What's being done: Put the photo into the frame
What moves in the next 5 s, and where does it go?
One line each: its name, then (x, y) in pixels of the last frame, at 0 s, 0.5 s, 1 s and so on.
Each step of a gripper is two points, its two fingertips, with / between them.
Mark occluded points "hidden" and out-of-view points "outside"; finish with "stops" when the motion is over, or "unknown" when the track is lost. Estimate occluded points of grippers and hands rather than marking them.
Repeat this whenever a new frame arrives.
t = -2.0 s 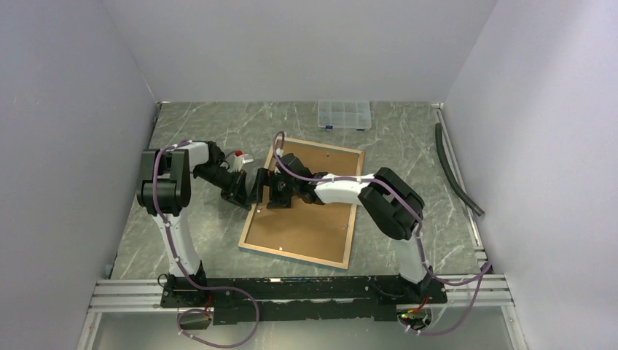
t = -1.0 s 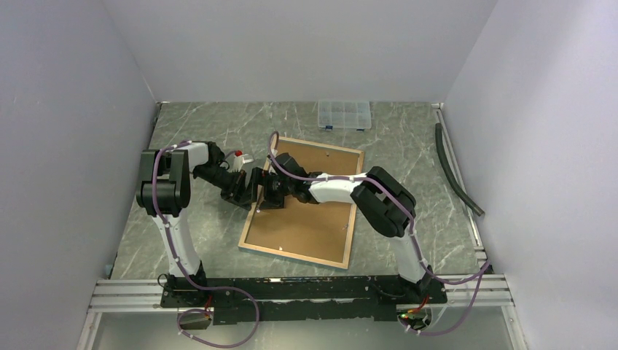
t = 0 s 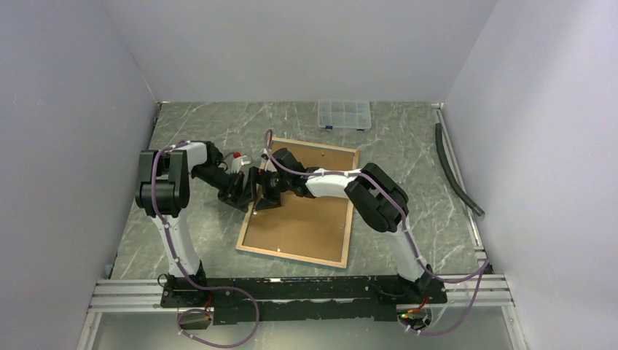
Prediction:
blue wooden picture frame with photo: (302, 199) (302, 199) (306, 201) (310, 204) (326, 218) stops
robot's left gripper: (249, 210)/(249, 210) (245, 188)/(247, 188) (258, 169)/(261, 168) (266, 169)/(266, 169) (280, 187)/(281, 187) stops
robot's right gripper: (238, 205)/(254, 210) (251, 188)/(268, 191) (271, 157)/(288, 162) (276, 163)/(292, 169) (280, 169)/(295, 175) (280, 173)/(295, 180) (274, 177)/(289, 185) (273, 177)/(290, 184) (273, 178)/(290, 184) (271, 174)/(287, 180) (284, 172)/(299, 179)

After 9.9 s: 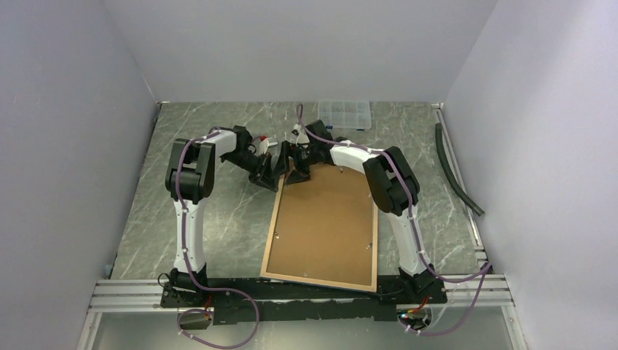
blue wooden picture frame with photo: (324, 219) (324, 219) (324, 219) (296, 206) (282, 192) (285, 194) (293, 200) (315, 212) (317, 213) (316, 212) (313, 208)
robot's left gripper: (278, 190)/(278, 190) (257, 202)/(258, 202) (256, 227)/(257, 227) (247, 234)/(248, 235) (246, 222)/(247, 223) (216, 158)/(218, 159) (227, 172)/(228, 172) (239, 210)/(240, 210) (243, 182)/(248, 182) (247, 190)/(252, 190) (249, 198)/(252, 198)
robot's right gripper: (271, 177)/(285, 183) (341, 146)/(360, 158) (364, 178)/(381, 194) (306, 150)/(326, 160) (284, 149)/(305, 156) (320, 163)/(342, 171) (333, 202)/(353, 215) (350, 188)/(370, 201) (340, 192)/(362, 204) (362, 212)/(385, 228) (359, 199)/(381, 215)

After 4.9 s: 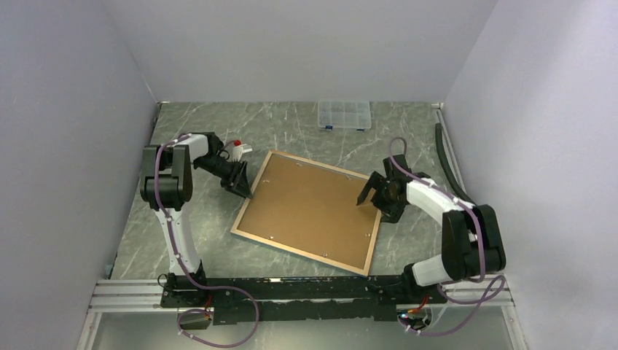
robot's left gripper: (249, 197)/(252, 197) (246, 213)/(250, 213) (243, 190)/(247, 189) (249, 190)/(251, 189) stops
robot's right gripper: (359, 203)/(381, 219) (367, 180)/(389, 195) (306, 165)/(329, 176) (256, 174)/(276, 186) stops

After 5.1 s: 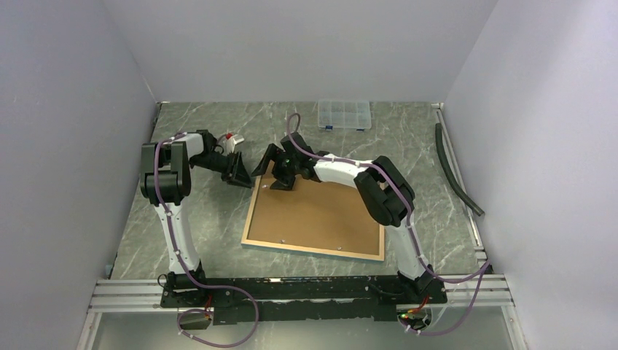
robot's left gripper: (251, 186)/(254, 184) (255, 190)/(257, 189) (255, 190)/(257, 189) (255, 190)/(257, 189) (256, 190)/(257, 189) (256, 190)/(257, 189) (255, 190)/(257, 189) (254, 191)/(256, 190) (234, 177)/(238, 176) (206, 156)/(221, 164) (209, 161)/(223, 172)
robot's right gripper: (253, 175)/(270, 187) (252, 176)/(269, 188) (251, 175)/(268, 187) (251, 172)/(267, 185) (248, 171)/(264, 184) (246, 172)/(262, 184) (245, 174)/(261, 184) (245, 177)/(260, 184) (269, 190)/(287, 181) (295, 255)/(309, 238) (304, 257)/(315, 243)

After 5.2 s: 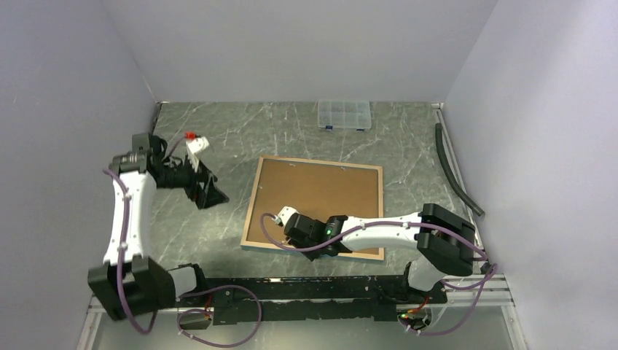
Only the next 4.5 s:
blue wooden picture frame with photo: (317, 206) (316, 205) (310, 203) (308, 200) (306, 195) (304, 191) (302, 186) (303, 172) (307, 150) (324, 142)
robot's left gripper: (218, 179)/(229, 198) (239, 210)/(238, 240) (254, 202)/(245, 229) (259, 186)/(254, 201) (258, 180)/(257, 186) (256, 180)/(255, 186) (252, 182)/(251, 190) (249, 167)/(251, 198) (239, 138)/(252, 172) (220, 134)/(238, 155)
robot's right gripper: (306, 251)/(309, 246) (295, 245)/(297, 240) (280, 229)/(283, 226) (280, 221)/(283, 218) (284, 215)/(300, 195) (300, 229)/(308, 197) (306, 204)/(309, 192) (308, 188)/(311, 181) (298, 152)/(303, 147) (328, 111)/(332, 112)

